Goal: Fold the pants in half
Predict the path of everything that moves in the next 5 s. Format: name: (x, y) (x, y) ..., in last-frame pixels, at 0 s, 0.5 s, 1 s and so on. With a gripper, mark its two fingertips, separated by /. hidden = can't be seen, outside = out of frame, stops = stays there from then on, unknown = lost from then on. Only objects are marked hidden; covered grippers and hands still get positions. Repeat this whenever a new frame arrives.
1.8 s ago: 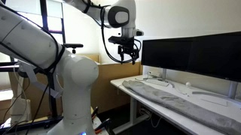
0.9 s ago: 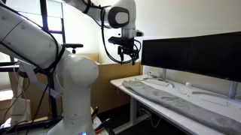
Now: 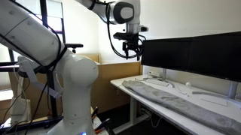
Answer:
gripper: (138, 61)/(128, 58) (152, 57)/(142, 54) (172, 51)/(159, 49) (196, 46)/(177, 45) (218, 45)/(193, 45) (221, 46)/(196, 46) (238, 62)/(209, 60) outside/(225, 72) outside/(233, 84) outside/(234, 84) outside/(230, 87)

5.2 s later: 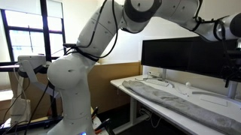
gripper: outside/(228, 88) outside/(233, 91) outside/(238, 100) outside/(225, 104) outside/(223, 109) outside/(224, 110) outside/(225, 120) outside/(223, 124) outside/(219, 126) outside/(217, 126) outside/(219, 128)

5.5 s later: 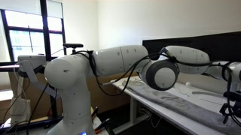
grey sweatpants: (185, 107) (185, 107) (185, 107) (184, 106) (184, 106) (183, 106) (182, 105) (180, 102) (178, 98) (176, 94) (172, 90)
gripper: outside/(226, 125) outside/(226, 125) outside/(223, 126) outside/(221, 128) outside/(222, 129) (230, 133)/(224, 130) (230, 131)/(224, 127) (230, 118)/(224, 116) (222, 101)/(217, 99) (217, 87)/(212, 86) (208, 74)/(203, 74)

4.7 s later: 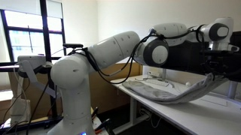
grey sweatpants: (175, 92) (169, 88) (166, 86) (162, 85) (158, 83) (154, 82) (152, 81) (151, 80) (152, 80) (151, 80) (149, 81)
gripper: (214, 81)/(209, 80) (201, 70)/(197, 69) (192, 65)/(188, 65) (179, 64)/(176, 64) (168, 61)/(165, 61) (159, 57)/(156, 57) (151, 55)/(149, 55) (153, 53)/(150, 53) (156, 53)/(153, 53) (155, 53)/(153, 53) (148, 55)/(145, 56)

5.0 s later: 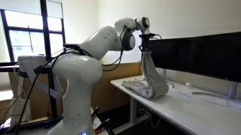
grey sweatpants: (149, 81) (146, 83) (143, 85) (142, 86) (141, 86) (141, 87) stops
gripper: (148, 55)/(145, 56) (137, 61)/(135, 61) (134, 68)/(131, 68) (129, 73)/(127, 73) (126, 73)/(125, 73) (128, 73)/(124, 73) (131, 72)/(123, 72) (131, 72)/(124, 71) (131, 66)/(123, 66) (130, 60)/(123, 61) (131, 58)/(123, 59)

